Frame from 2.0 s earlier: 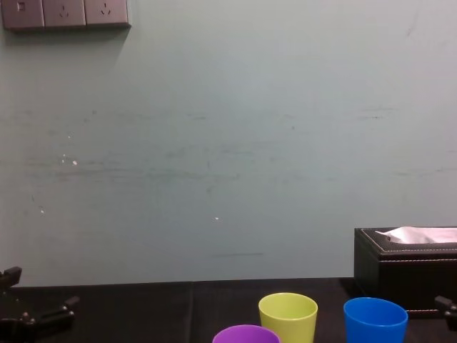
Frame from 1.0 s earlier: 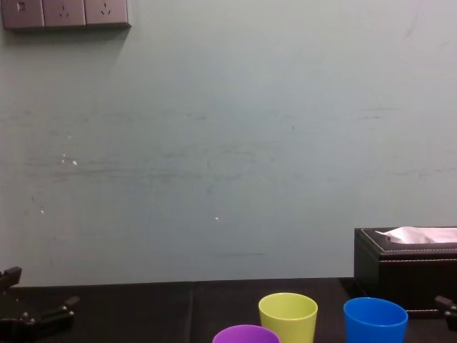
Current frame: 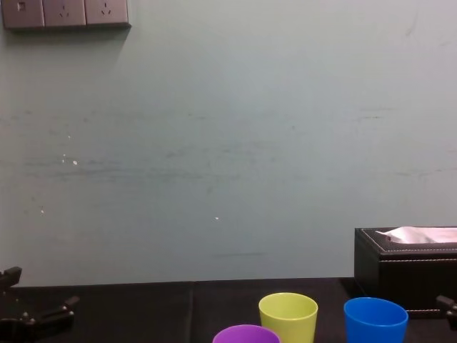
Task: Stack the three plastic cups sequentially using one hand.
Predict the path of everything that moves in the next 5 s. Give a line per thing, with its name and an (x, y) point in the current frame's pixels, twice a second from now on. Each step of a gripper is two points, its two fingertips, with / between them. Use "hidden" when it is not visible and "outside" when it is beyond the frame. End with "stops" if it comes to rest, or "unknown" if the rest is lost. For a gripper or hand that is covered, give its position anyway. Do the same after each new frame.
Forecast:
blue plastic cup: (375, 341) (375, 341) (375, 341) (375, 341) (373, 340) (372, 339) (373, 339) (373, 339) (372, 334) (365, 308) (357, 282)
right gripper: (439, 301)/(456, 287) (441, 318)/(456, 302) outside (375, 342)/(416, 339) (356, 342)/(400, 336) (347, 342)/(392, 332) (347, 342)/(391, 331) (346, 342)/(384, 334) (346, 339)/(379, 331) (340, 316)/(373, 305) (333, 294)/(367, 279)

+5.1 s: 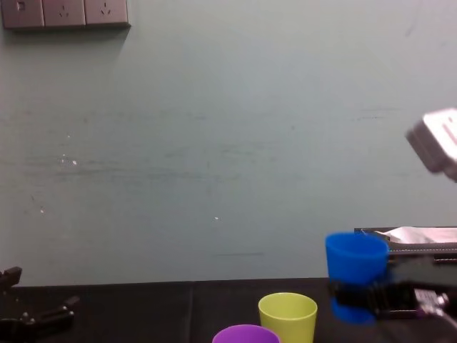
blue plastic cup: (356, 277) (316, 237) (293, 245) (288, 263) (286, 274) (287, 284) (287, 312) (288, 326) stops
right gripper: (332, 289)/(366, 274) (291, 247)/(326, 234) (268, 255)/(303, 242) (263, 273)/(298, 259) (261, 284)/(296, 270) (261, 288)/(297, 272) (258, 289)/(304, 267) (267, 280)/(320, 258) (278, 288)/(332, 273) (285, 313)/(339, 305) (291, 338)/(347, 337)

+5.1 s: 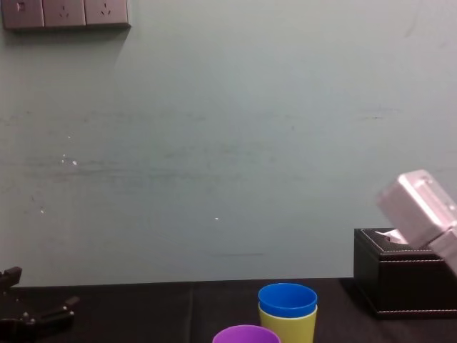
purple plastic cup: (247, 342) (247, 342) (246, 342) (243, 342) (245, 342) (246, 342) (248, 342) (250, 342) (246, 334) (243, 292) (263, 272)
right gripper: (293, 342)/(348, 342) (258, 342)/(309, 342) (241, 342)/(289, 342) (224, 342)/(271, 342) (218, 342)/(265, 342) (215, 342)/(261, 342) (218, 342)/(257, 342) (221, 342)/(254, 342) (218, 339)/(252, 335) (215, 316)/(251, 299) (236, 290)/(271, 275)

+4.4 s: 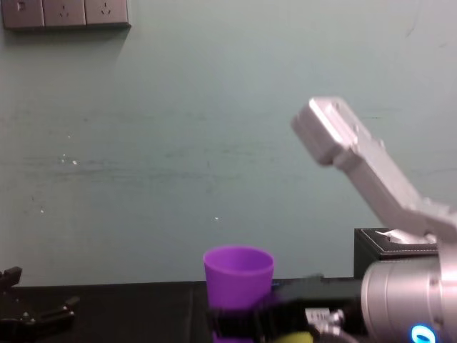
purple plastic cup: (239, 297) (259, 276) (280, 255) (288, 256) (289, 272) (289, 287) (288, 317) stops
right gripper: (211, 321)/(247, 304) (232, 296)/(267, 280) (253, 270)/(288, 256) (263, 270)/(296, 256) (263, 283)/(297, 268) (261, 285)/(300, 267) (258, 286)/(311, 264) (293, 242)/(351, 227) (356, 267)/(423, 250) (382, 286)/(451, 274) (387, 289)/(456, 278)

